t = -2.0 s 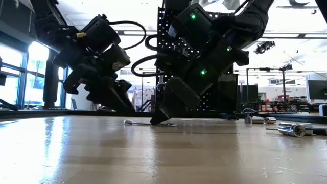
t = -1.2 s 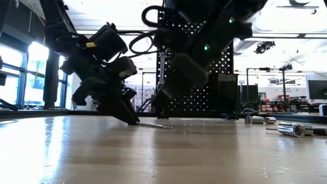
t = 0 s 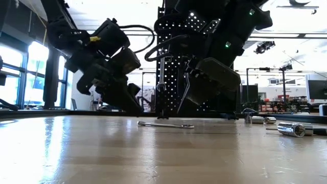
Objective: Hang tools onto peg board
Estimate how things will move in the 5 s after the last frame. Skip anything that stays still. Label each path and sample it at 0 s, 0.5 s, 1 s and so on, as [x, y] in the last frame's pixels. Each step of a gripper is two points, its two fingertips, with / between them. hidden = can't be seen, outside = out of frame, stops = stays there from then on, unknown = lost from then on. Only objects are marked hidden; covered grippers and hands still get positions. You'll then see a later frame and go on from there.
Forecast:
small silver wrench: [166, 125] [172, 122] [172, 122] [172, 122] [173, 122] [173, 122] [181, 100] [185, 62] [184, 44] [180, 28] [175, 14]
robot's left gripper: [142, 114]/[141, 114] [145, 130]/[144, 130] [144, 131]/[143, 131] [145, 131]/[143, 131] [145, 131]/[143, 131] [147, 115]/[146, 115] [148, 80]/[148, 79] [147, 53]/[147, 52] [139, 54]/[139, 52] [149, 30]/[149, 28] [166, 15]/[167, 13]
robot's right gripper: [180, 113]/[180, 113] [184, 112]/[184, 112] [187, 96]/[186, 96] [185, 122]/[184, 121] [187, 127]/[186, 126] [189, 128]/[189, 126] [193, 106]/[193, 105] [201, 63]/[202, 61] [201, 51]/[204, 49] [181, 29]/[184, 27] [179, 24]/[182, 22]

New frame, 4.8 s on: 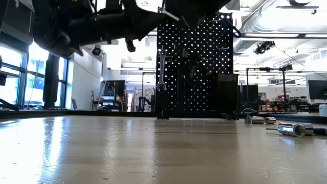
small silver wrench: [175, 18] [175, 8] [177, 3] [177, 3] [177, 3] [177, 3] [176, 4] [174, 5] [172, 6] [170, 8] [171, 10]
robot's left gripper: [163, 19]/[164, 17] [166, 16]/[167, 13] [169, 9]/outside [171, 9]/outside [164, 11]/[167, 1] [165, 7]/outside [170, 15]/[173, 6] [160, 7]/outside [164, 7]/outside [170, 4]/outside outside
robot's right gripper: [178, 26]/[181, 24] [177, 17]/[180, 15] [174, 11]/[177, 10] [173, 12]/[176, 10] [178, 12]/[181, 10] [172, 12]/[176, 11] [176, 14]/[179, 12] [174, 16]/[177, 14] [171, 16]/[174, 14] [170, 18]/[173, 17] [171, 19]/[176, 17]

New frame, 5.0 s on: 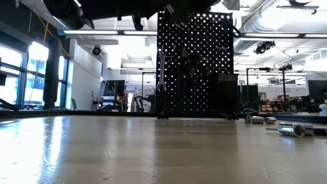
small silver wrench: [171, 10] [171, 18] [162, 26] [165, 37] [167, 49] [177, 38] [179, 29] [180, 25] [181, 20] [182, 14] [182, 18]
robot's left gripper: outside [173, 6]/[173, 6] [167, 14]/[167, 14] [168, 25]/[168, 25] [172, 39]/[172, 39] [184, 27]/[184, 27] [186, 16]/[186, 16] [187, 12]/[187, 12] [188, 11]/[186, 7] [188, 9]/[186, 3] outside
robot's right gripper: [171, 19]/[176, 17] [172, 17]/[177, 15] [210, 22]/[214, 22] [228, 23]/[232, 24] [211, 6]/[212, 14] [204, 32]/[205, 40] [179, 41]/[181, 47] [174, 49]/[175, 50] [173, 38]/[173, 38] [175, 30]/[175, 30] [174, 25]/[174, 25]

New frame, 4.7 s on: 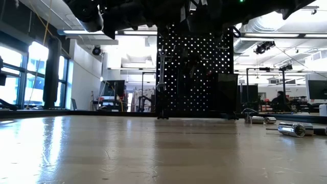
small silver wrench: [183, 12] [181, 22] [180, 33] [178, 42] [176, 50] [174, 58] [173, 62] [173, 60] [172, 60] [172, 61] [175, 64]
robot's left gripper: [188, 3]/outside outside [188, 8]/[188, 8] [180, 47]/[180, 47] [173, 52]/[173, 52] [175, 50]/[175, 50] [178, 59]/[178, 59] [177, 58]/[177, 58] [175, 59]/[176, 59] [175, 61]/[175, 60] [175, 65]/[176, 63]
robot's right gripper: [174, 29]/[175, 29] [175, 24]/[175, 24] [178, 28]/[179, 29] [202, 32]/[207, 34] [210, 31]/[214, 32] [209, 31]/[213, 32] [210, 34]/[215, 35] [211, 37]/[215, 38] stops

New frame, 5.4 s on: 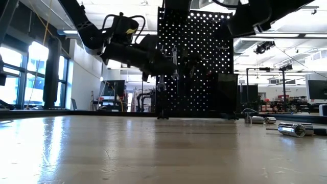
chrome socket: [291, 129] [291, 129] [291, 129] [291, 129] [283, 128] [280, 128] [280, 128] [279, 128] [264, 116] [242, 99] [216, 78]
robot's left gripper: [175, 70]/[177, 67] [172, 80]/[174, 77] [167, 86]/[169, 84] [152, 80]/[153, 77] [156, 77]/[155, 74] [157, 89]/[156, 86] [158, 88]/[156, 85] [159, 84]/[158, 81] [163, 74]/[162, 71] [165, 68]/[164, 65] [163, 75]/[162, 71]
robot's right gripper: [214, 37]/[217, 38] [238, 52]/[236, 54] [273, 57]/[263, 61] [303, 98]/[283, 95] [295, 125]/[277, 117] [288, 130]/[270, 121] [284, 142]/[274, 136] [282, 140]/[278, 138] [264, 123]/[261, 121] [240, 102]/[239, 100] [213, 81]/[212, 79]

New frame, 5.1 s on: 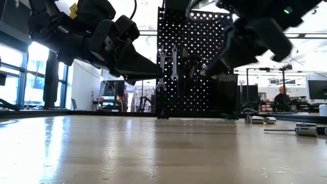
chrome socket: [208, 72] [177, 35] [167, 2] hidden hidden hidden hidden hidden hidden hidden hidden
robot's left gripper: [163, 75]/[161, 72] [163, 74]/[162, 71] [165, 68]/[164, 65] [165, 66]/[164, 62] [166, 64]/[165, 60] outside outside outside outside outside outside
robot's right gripper: [206, 74]/[205, 73] [175, 37]/[175, 36] [163, 1]/outside outside outside outside outside outside outside outside outside

